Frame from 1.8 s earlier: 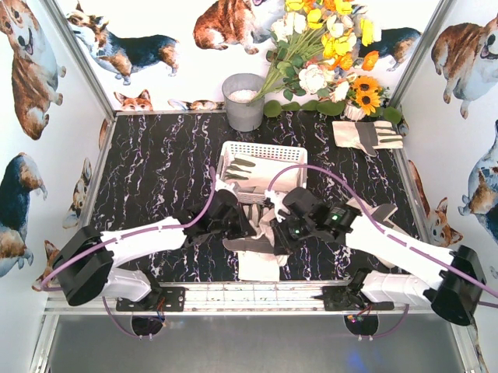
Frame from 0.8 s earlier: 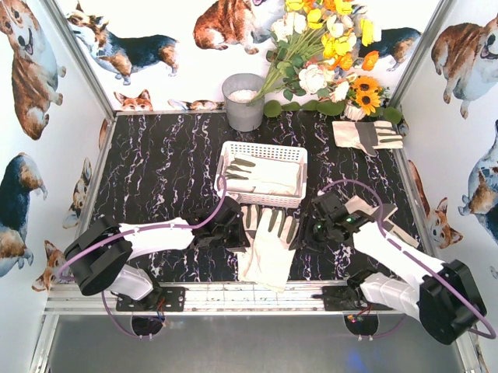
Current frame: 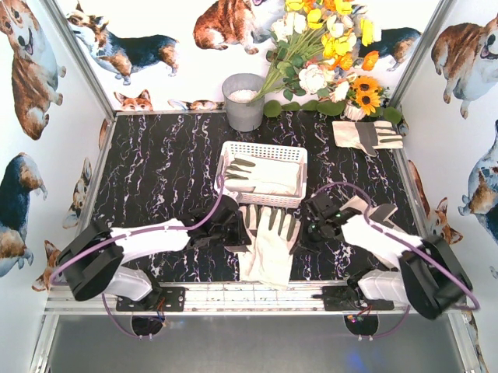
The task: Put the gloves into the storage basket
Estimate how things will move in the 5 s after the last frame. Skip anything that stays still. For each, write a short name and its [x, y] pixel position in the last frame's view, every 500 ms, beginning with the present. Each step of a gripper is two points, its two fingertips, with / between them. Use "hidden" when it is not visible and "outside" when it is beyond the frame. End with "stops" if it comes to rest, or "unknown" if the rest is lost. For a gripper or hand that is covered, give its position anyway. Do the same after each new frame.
white glove with green finger sides: [272, 246] [262, 242] [256, 240] stops
robot's left gripper: [251, 242]/[251, 242] [239, 243]/[239, 243] [231, 244]/[231, 244] [230, 246]/[230, 246] [231, 246]/[231, 246] [222, 246]/[229, 245] [224, 230]/[234, 230] [246, 235]/[250, 235] [244, 238]/[248, 238] [238, 249]/[241, 249] [238, 249]/[241, 249]
robot's right gripper: [291, 253]/[291, 253] [282, 236]/[282, 236] [276, 236]/[276, 236] [274, 237]/[274, 237] [275, 237]/[275, 237] [276, 238]/[276, 238] [275, 239]/[276, 239] [271, 231]/[282, 231] [271, 227]/[280, 230] [267, 225]/[276, 229] [272, 229]/[281, 234]

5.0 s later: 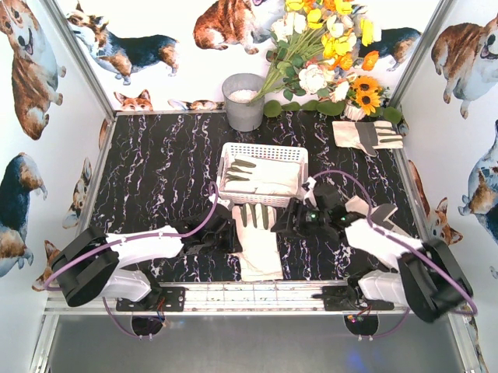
white glove with green finger sides: [256, 241] [257, 241] [259, 242] [261, 242] [262, 242] [266, 248] [272, 247] [269, 239] [262, 239] [260, 233] [263, 207]
white glove with grey band: [256, 242] [257, 242] [259, 242] [261, 242] [262, 242] [264, 248] [270, 247] [268, 239] [262, 240] [260, 233] [263, 208]
robot's left gripper: [238, 249]/[241, 249] [239, 249]/[241, 249] [242, 250]/[244, 250] [244, 250]/[246, 250] [246, 251]/[248, 251] [237, 245]/[249, 244] [236, 241]/[248, 237] [220, 207]/[238, 209] [235, 202]/[244, 213] [244, 222]/[246, 227] [247, 199]/[247, 199]
robot's right gripper: [272, 229]/[281, 234] [276, 241]/[285, 248] [274, 237]/[281, 243] [273, 239]/[278, 244] [274, 241]/[275, 241] [279, 244]/[279, 244] [282, 243]/[283, 243] [277, 232]/[277, 232] [270, 231]/[270, 231] [269, 228]/[269, 228] [269, 199]/[270, 199]

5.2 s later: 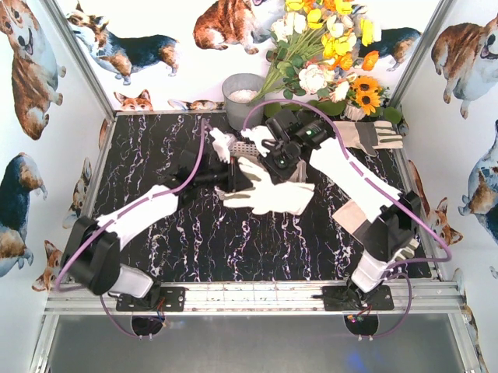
white glove with green finger sides: [266, 188] [272, 173] [267, 169] [264, 170] [263, 169] [263, 167] [265, 163] [268, 162] stops
white glove with grey band: [266, 189] [271, 174] [267, 170] hidden hidden hidden hidden hidden hidden hidden hidden
robot's left gripper: [252, 184]/[253, 184] [258, 166]/[258, 166] [254, 162]/[254, 162] [250, 165]/[250, 165] [250, 165]/[250, 165] [241, 161]/[248, 161] [232, 156]/[242, 156] [229, 169]/[239, 169] [230, 168]/[240, 168] [235, 160]/[246, 160] [244, 161]/[251, 160]
robot's right gripper: [273, 182]/[274, 181] [277, 159]/[277, 158] [272, 155]/[272, 155] [269, 160]/[269, 160] [269, 160]/[269, 160] [269, 158]/[269, 158] [270, 157]/[271, 157] [273, 157]/[274, 157] [275, 157]/[276, 157] [271, 151]/[281, 149] [271, 160]/[279, 160]

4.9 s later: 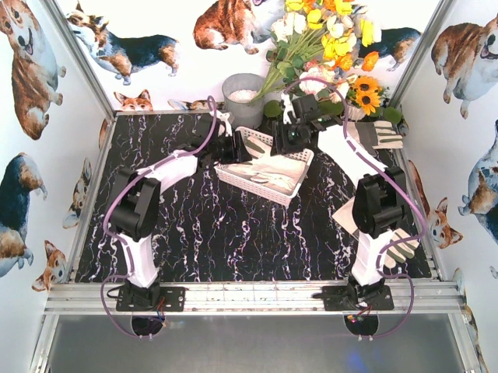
white glove with grey band: [375, 231] [375, 231] [375, 231] [375, 231] [375, 231] [375, 231] [374, 230] [370, 228] [332, 228] [264, 233] [247, 235]
robot's left gripper: [243, 159]/[250, 158] [246, 163]/[253, 162] [248, 164]/[254, 163] [246, 159]/[255, 158] [205, 137]/[226, 136] [130, 174]/[156, 165] [123, 176]/[151, 168] [122, 179]/[150, 171] [131, 178]/[158, 172] [163, 186]/[184, 178] [177, 205]/[194, 194]
robot's right gripper: [272, 154]/[280, 153] [264, 170]/[268, 170] [258, 183]/[261, 183] [255, 180]/[262, 179] [293, 162]/[307, 161] [348, 191]/[365, 200] [341, 207]/[355, 214] [347, 214]/[347, 214] [314, 212]/[314, 212] [256, 238]/[256, 238] [229, 253]/[235, 243]

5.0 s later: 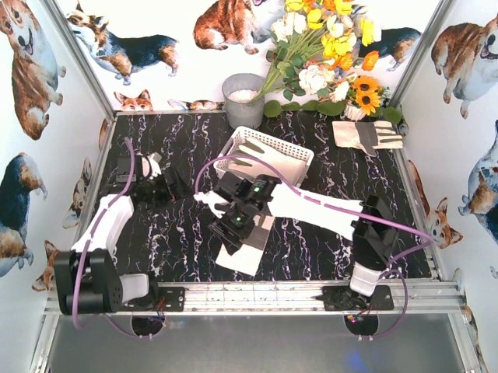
robot's left gripper: [178, 206]/[195, 195] [208, 226]/[221, 220] [222, 225]/[227, 223] [223, 235]/[223, 235] [223, 239]/[223, 239] [213, 236]/[225, 228] [166, 185]/[192, 176] [138, 171]/[166, 165] stops
robot's right gripper: [230, 253]/[236, 243] [266, 235]/[278, 233] [272, 234]/[282, 234] [270, 239]/[277, 239] [264, 233]/[266, 233] [267, 229]/[276, 230] [307, 182]/[324, 185] [344, 168]/[357, 179] [362, 148]/[367, 161] [365, 143]/[368, 157] [369, 148]/[369, 152]

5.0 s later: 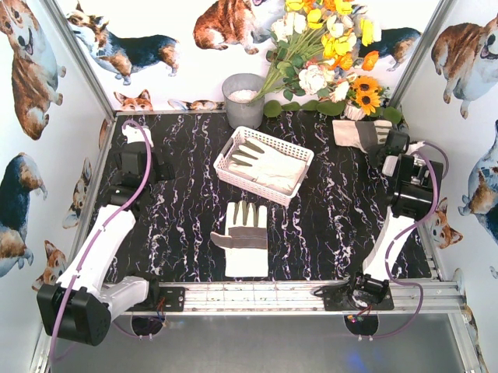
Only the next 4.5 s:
white glove with grey band: [367, 134] [368, 143] [366, 163] [340, 187] [313, 195] [313, 200] [303, 197] [289, 185] [289, 173] [289, 162]
robot's left gripper: [137, 170]/[166, 165] [139, 169]/[167, 165] [200, 168]/[225, 177] [281, 173]/[302, 194] [307, 182]/[326, 201] [317, 193]/[319, 195] [307, 194]/[307, 194] [282, 173]/[282, 173] [283, 159]/[283, 159] [285, 156]/[285, 156]
robot's right gripper: [369, 149]/[369, 151] [374, 147]/[374, 147] [383, 147]/[383, 147] [348, 176]/[349, 176] [327, 180]/[327, 180] [326, 182]/[326, 183] [320, 173]/[331, 182] [316, 174]/[323, 182] [301, 171]/[304, 179] [294, 165]/[296, 173]

